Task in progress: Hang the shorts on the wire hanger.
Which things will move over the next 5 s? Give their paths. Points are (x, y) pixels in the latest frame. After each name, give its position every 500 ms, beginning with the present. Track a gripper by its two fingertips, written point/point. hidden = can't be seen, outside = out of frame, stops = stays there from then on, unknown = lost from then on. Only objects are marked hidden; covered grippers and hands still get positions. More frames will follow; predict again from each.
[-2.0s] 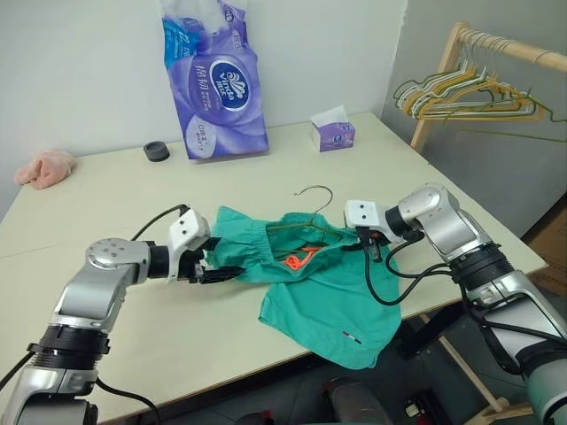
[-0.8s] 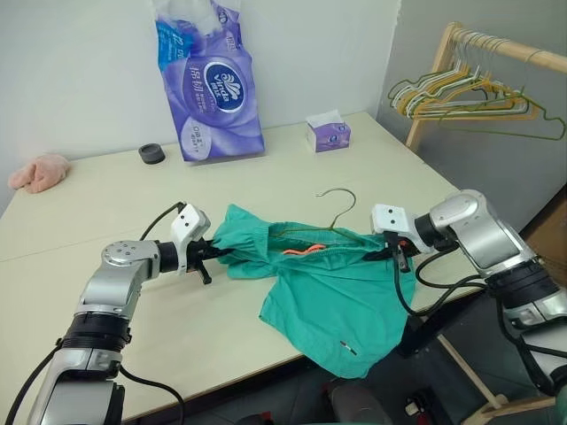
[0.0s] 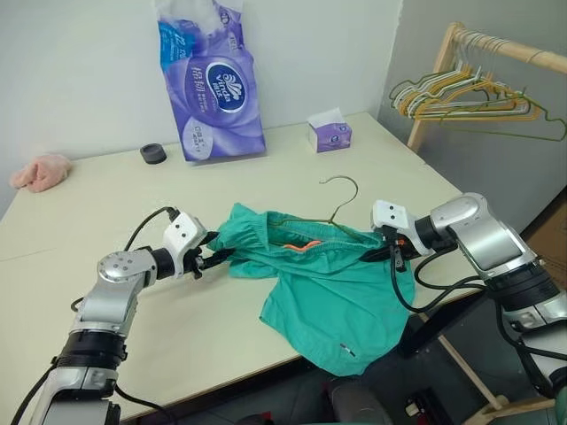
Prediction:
teal green shorts: (323, 283) (314, 275) (340, 267) (403, 251) (456, 227) (505, 202) (547, 182) (550, 199) (554, 217) (549, 226) (477, 218)
green wire hanger: (324, 225) (329, 213) (369, 205) (460, 195) hidden hidden hidden hidden hidden hidden hidden
left gripper: (220, 234)/(236, 251) (212, 223)/(226, 242) (273, 208)/(284, 240) (358, 185)/(367, 230) (408, 160)/(417, 213) (449, 136)/(459, 194) (483, 116)/(493, 180) (482, 116)/(493, 180) (481, 116)/(492, 180) (478, 117)/(490, 182) (389, 132)/(399, 187)
right gripper: (361, 255)/(358, 259) (357, 250)/(355, 254) (387, 253)/(386, 257) (464, 253)/(463, 257) outside outside outside outside outside outside outside

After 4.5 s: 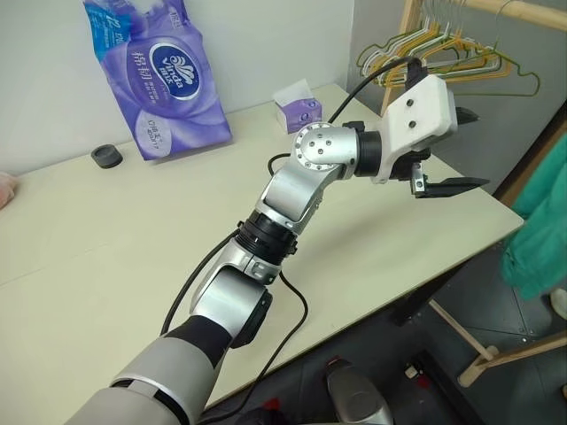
teal green shorts: (549, 226) (477, 218) (405, 210) (363, 225) (356, 231) (356, 232) (356, 234) (355, 235) (356, 232) (356, 230) (356, 226)
green wire hanger: hidden hidden (365, 164) (347, 189) (335, 202) (334, 206) (335, 204) (335, 204) (342, 195) (349, 187) (359, 174)
left gripper: (478, 117)/(490, 182) (389, 132)/(399, 187) (299, 147)/(308, 193) (263, 176)/(267, 220) (261, 207)/(270, 246) (270, 231)/(280, 249) (278, 243)/(283, 249) (277, 243)/(283, 249) (256, 215)/(262, 224) (234, 186)/(241, 198) (222, 173)/(229, 188)
right gripper: outside outside (405, 222)/(402, 228) (390, 239)/(387, 244) (383, 242)/(381, 247) (384, 238)/(381, 254) (388, 227)/(383, 266) (385, 226)/(377, 259) (386, 229)/(380, 252) (387, 233)/(383, 246) (389, 235)/(387, 238)

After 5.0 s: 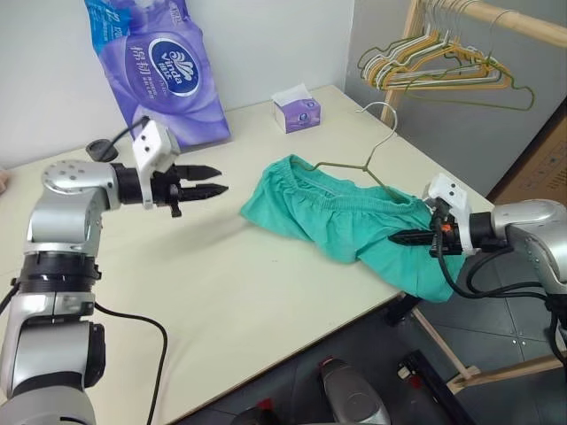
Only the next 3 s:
teal green shorts: (356, 226) (419, 199) (481, 171) (519, 159) (521, 170) (517, 174) (501, 183)
green wire hanger: (359, 174) hidden hidden hidden (563, 101) (565, 101) hidden
left gripper: (222, 173)/(229, 188) (300, 148)/(314, 175) (378, 123)/(398, 162) (433, 108)/(455, 157) (453, 106)/(469, 164) (463, 113)/(478, 173) (406, 115)/(422, 168)
right gripper: (389, 235)/(387, 238) outside outside outside (555, 165)/(552, 184) (544, 147)/(541, 158) (509, 109)/(515, 125)

